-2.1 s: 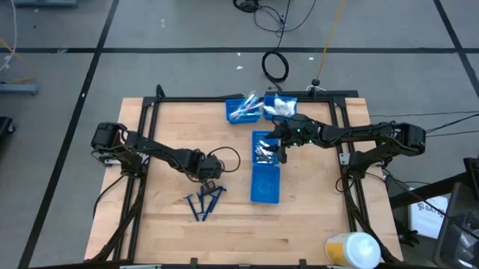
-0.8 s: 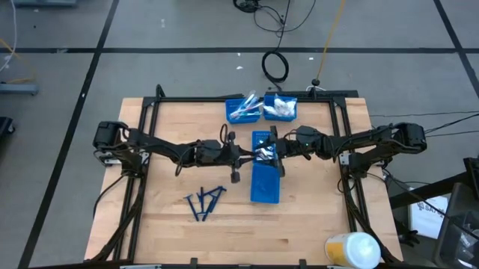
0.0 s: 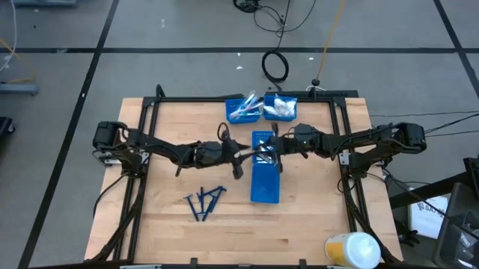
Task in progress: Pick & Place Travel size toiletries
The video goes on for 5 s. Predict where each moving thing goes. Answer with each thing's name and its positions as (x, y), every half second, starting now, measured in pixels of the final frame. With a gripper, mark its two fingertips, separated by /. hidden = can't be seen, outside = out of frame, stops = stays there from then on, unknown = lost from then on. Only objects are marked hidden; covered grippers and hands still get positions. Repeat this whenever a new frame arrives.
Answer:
blue disposable razor: (209, 192) (209, 192) (209, 192) (209, 192) (209, 192) hidden hidden hidden (203, 205) (221, 185) (238, 164)
blue disposable razor: (192, 207) (192, 207) (192, 207) (192, 207) (191, 209) (188, 214) (186, 217) stops
blue disposable razor: (202, 202) (202, 202) (202, 202) (202, 202) (202, 206) (201, 213) stops
robot's left gripper: (253, 146)/(255, 151) (236, 133)/(243, 143) (237, 137)/(244, 147) (227, 166)/(230, 177) (208, 186)/(215, 195) (191, 206)/(200, 213) (184, 198)/(195, 202) (183, 202)/(194, 206) (192, 193)/(192, 194) (207, 167)/(207, 168) (236, 158)/(236, 158)
robot's right gripper: (254, 153)/(254, 151) (267, 145)/(267, 143) (265, 145)/(266, 138) (264, 145)/(265, 138) (261, 142)/(262, 133) (257, 136)/(259, 127) (258, 136)/(259, 128) (258, 136)/(259, 128) (258, 136)/(259, 129) (258, 135)/(259, 128) (256, 144)/(257, 136)

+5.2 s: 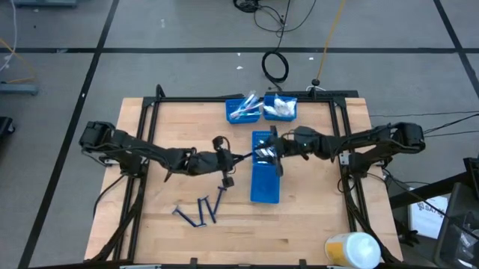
blue disposable razor: (245, 156) (250, 157) (255, 160) (263, 177) (268, 189) (268, 191) (265, 191) (261, 191) stops
robot's left gripper: (243, 157)/(243, 158) (252, 159)/(252, 159) (252, 159)/(252, 159) (238, 151)/(242, 160) (235, 154)/(239, 163) (235, 154)/(239, 162) (235, 154)/(239, 162) (235, 154)/(239, 162) (231, 170)/(235, 178) (218, 193)/(223, 200) (216, 188)/(221, 195)
robot's right gripper: (254, 156)/(253, 148) (252, 159)/(251, 151) (252, 158)/(252, 158) (257, 176)/(257, 176) (271, 186)/(270, 185) (269, 184)/(267, 177) (266, 184)/(264, 174) (267, 193)/(263, 183) (265, 188)/(262, 178) stops

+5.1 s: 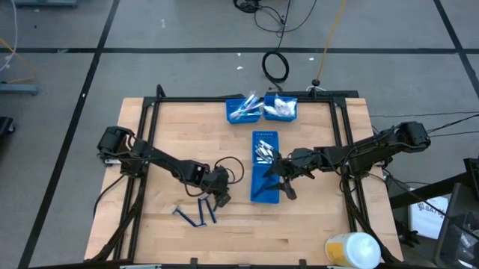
blue disposable razor: (219, 200) (230, 188) (242, 175) (252, 169) (256, 167) (259, 169) (268, 183) (269, 184) (266, 190) stops
blue disposable razor: (210, 209) (206, 210) (201, 210) stops
robot's left gripper: (216, 187)/(221, 194) (219, 186)/(219, 186) (238, 163)/(238, 163) (255, 168)/(255, 169) (258, 168)/(258, 170) (253, 158)/(255, 163) (235, 143)/(241, 153) (233, 145)/(240, 154) (232, 145)/(238, 154) (226, 180)/(229, 189) (189, 210)/(189, 221)
robot's right gripper: (265, 188)/(262, 178) (264, 188)/(262, 178) (260, 173)/(260, 163) (250, 173)/(250, 163) (247, 174)/(247, 169) (248, 170)/(248, 169) (262, 192)/(262, 191) (264, 194)/(263, 189) (265, 197)/(264, 186) (264, 194)/(263, 183) (265, 193)/(263, 182)

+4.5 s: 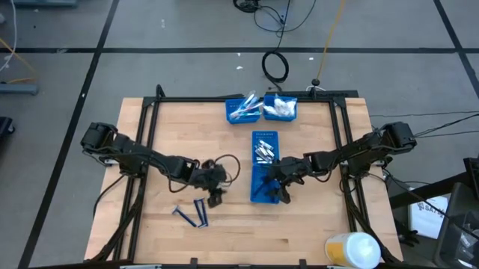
blue disposable razor: (186, 217) (186, 217) (186, 217) (200, 207) (219, 194) (219, 167) (245, 176) (253, 176) (257, 176) stops
blue disposable razor: (199, 211) (199, 211) (199, 211) (203, 203) (209, 194) (221, 190) stops
blue disposable razor: (204, 214) (204, 214) (204, 214) (209, 208) (214, 202) stops
robot's left gripper: (226, 180)/(229, 189) (189, 210)/(189, 221) (185, 211)/(182, 221) (185, 205)/(185, 210) (190, 200)/(190, 200) (220, 166)/(220, 166) (248, 176)/(248, 176) (258, 180)/(258, 181) (258, 180)/(258, 182) (257, 179)/(257, 182) (257, 186)/(257, 188)
robot's right gripper: (264, 194)/(263, 183) (265, 193)/(263, 182) (265, 193)/(263, 182) (265, 193)/(263, 182) (261, 187)/(261, 176) (250, 180)/(249, 167) (250, 183)/(249, 169) (250, 181)/(249, 173) (251, 183)/(250, 179) stops

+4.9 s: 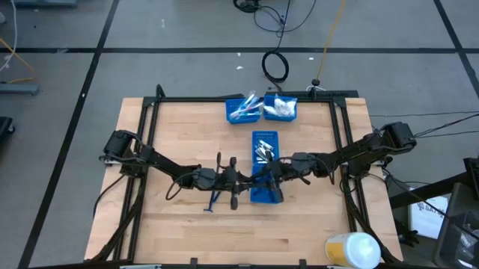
blue disposable razor: (257, 179) (256, 179) (256, 179) (257, 178) (258, 178) (260, 177) (265, 185) (265, 191) (265, 195) stops
robot's left gripper: (257, 186)/(257, 188) (257, 185)/(257, 185) (255, 181)/(255, 181) (255, 182)/(255, 182) (257, 182)/(257, 182) (259, 182)/(259, 183) (249, 158)/(253, 167) (245, 155)/(250, 166) (242, 174)/(245, 187) (223, 185)/(227, 195) (221, 186)/(223, 191)
robot's right gripper: (252, 185)/(251, 180) (252, 186)/(251, 181) (255, 186)/(253, 180) (259, 184)/(258, 177) (258, 183)/(257, 176) (258, 180)/(257, 179) (261, 186)/(261, 185) (267, 191)/(265, 185) stops

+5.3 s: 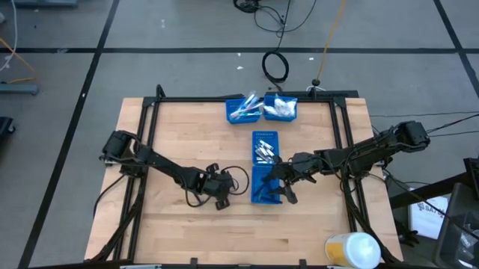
blue disposable razor: hidden hidden (248, 182) (252, 178) (257, 177) (257, 177) (259, 187) (259, 191) stops
robot's left gripper: (223, 188)/(223, 189) (239, 186)/(239, 186) (254, 182)/(254, 183) (257, 180)/(257, 181) (262, 179)/(262, 180) (258, 168)/(259, 173) (238, 152)/(243, 160) (236, 157)/(240, 165) (203, 188)/(202, 194) (187, 190)/(186, 195) (188, 195)/(188, 195)
robot's right gripper: (265, 192)/(262, 182) (265, 191)/(262, 181) (258, 185)/(256, 175) (249, 184)/(246, 173) (247, 183)/(246, 176) (246, 182)/(246, 181) (263, 194)/(263, 193) (265, 196)/(263, 188) stops

